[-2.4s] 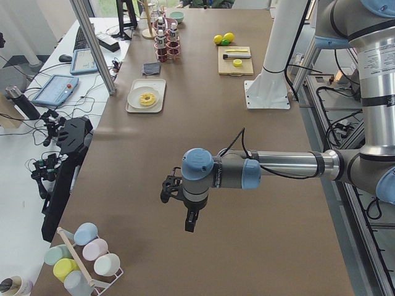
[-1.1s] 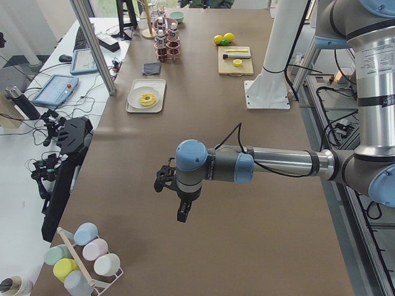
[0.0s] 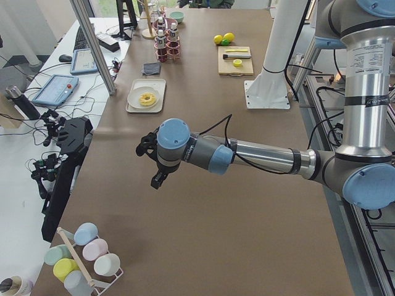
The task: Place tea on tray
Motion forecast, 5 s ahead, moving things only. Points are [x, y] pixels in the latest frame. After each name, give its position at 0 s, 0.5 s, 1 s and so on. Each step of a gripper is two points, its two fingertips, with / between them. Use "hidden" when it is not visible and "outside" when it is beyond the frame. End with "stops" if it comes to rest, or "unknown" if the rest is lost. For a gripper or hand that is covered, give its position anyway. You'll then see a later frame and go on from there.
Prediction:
bottle of dark tea: [173, 41] [173, 41] [173, 41] [173, 41] [173, 41] [173, 41] [173, 41] [174, 39] [175, 31] [177, 24] [181, 33]
robot's left gripper: [159, 184]/[172, 166] [156, 175]/[170, 158] [157, 174]/[170, 157] [157, 175]/[171, 158] [158, 175]/[172, 158] [158, 175]/[172, 158] [158, 175]/[172, 158] [158, 175]/[172, 158] [160, 175]/[174, 159] [163, 178]/[177, 161] [164, 179]/[178, 162]
robot's right gripper: [199, 11]/[197, 6] [191, 19]/[190, 15] [182, 30]/[181, 25] [179, 32]/[179, 27] [176, 30]/[176, 26] [175, 30]/[174, 25] [175, 30]/[174, 27] [174, 29]/[174, 27] [173, 21]/[173, 19] [174, 9]/[174, 8] [180, 18]/[181, 16]

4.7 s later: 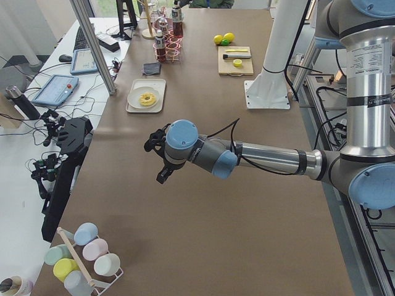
bottle of dark tea: [177, 21] [183, 41] [189, 62] [195, 81] [196, 84] hidden hidden hidden hidden [196, 86] [196, 86]
robot's left gripper: [164, 179]/[178, 162] [165, 178]/[179, 161] [167, 176]/[180, 159] [168, 176]/[181, 159] [167, 176]/[180, 158] [167, 175]/[180, 157] [164, 152]/[175, 134] [167, 121]/[175, 105] [177, 88]/[181, 75] [191, 71]/[192, 60] [194, 73]/[195, 63]
robot's right gripper: [176, 8]/[176, 6] [184, 29]/[184, 28] [192, 55]/[193, 52] [194, 68]/[195, 65] [195, 72]/[195, 69] [194, 73]/[195, 68] [187, 57]/[187, 50] [187, 39]/[185, 32] [193, 24]/[190, 17] [197, 18]/[194, 13] [199, 16]/[196, 11]

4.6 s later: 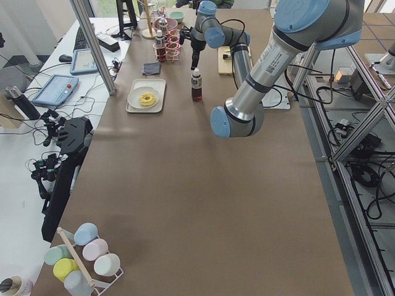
bottle of dark tea: [196, 86] [196, 86] [196, 86] [196, 86] [196, 86] [196, 85] [196, 83] [191, 80] [176, 76] [162, 73] [152, 71]
robot's left gripper: [192, 70]/[193, 59] [194, 73]/[195, 64] [197, 77]/[198, 68] [197, 75]/[198, 68] [195, 75]/[195, 68] [194, 77]/[195, 71] [195, 75]/[195, 71] [190, 69]/[191, 65] [173, 58]/[173, 55] [155, 55]/[155, 52] [147, 60]/[148, 57]
robot's right gripper: [197, 18]/[194, 12] [199, 16]/[196, 11] [199, 16]/[196, 11] [198, 16]/[195, 11] [198, 15]/[195, 11] [197, 15]/[194, 11] [197, 15]/[194, 11] [197, 15]/[194, 11] [198, 13]/[196, 9] [202, 11]/[201, 6] [204, 11]/[204, 6]

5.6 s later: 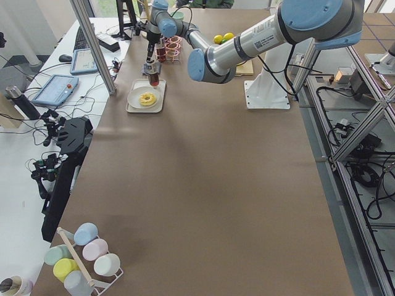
robot's left gripper: [148, 61]/[149, 58] [150, 62]/[151, 58] [150, 63]/[152, 58] [146, 57]/[149, 49] [153, 66]/[157, 56] [151, 105]/[160, 94] [149, 160]/[163, 146] [168, 211]/[182, 193] [181, 227]/[192, 207] [193, 238]/[202, 216] [198, 244]/[205, 220]

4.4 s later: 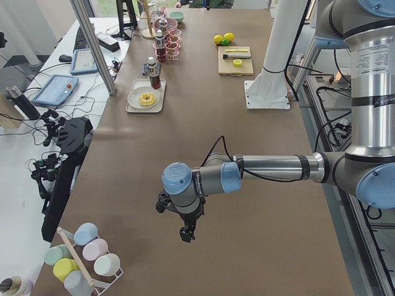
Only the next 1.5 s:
robot's left gripper: [192, 237]/[201, 215] [197, 243]/[205, 220] [198, 247]/[204, 223] [198, 248]/[204, 224]

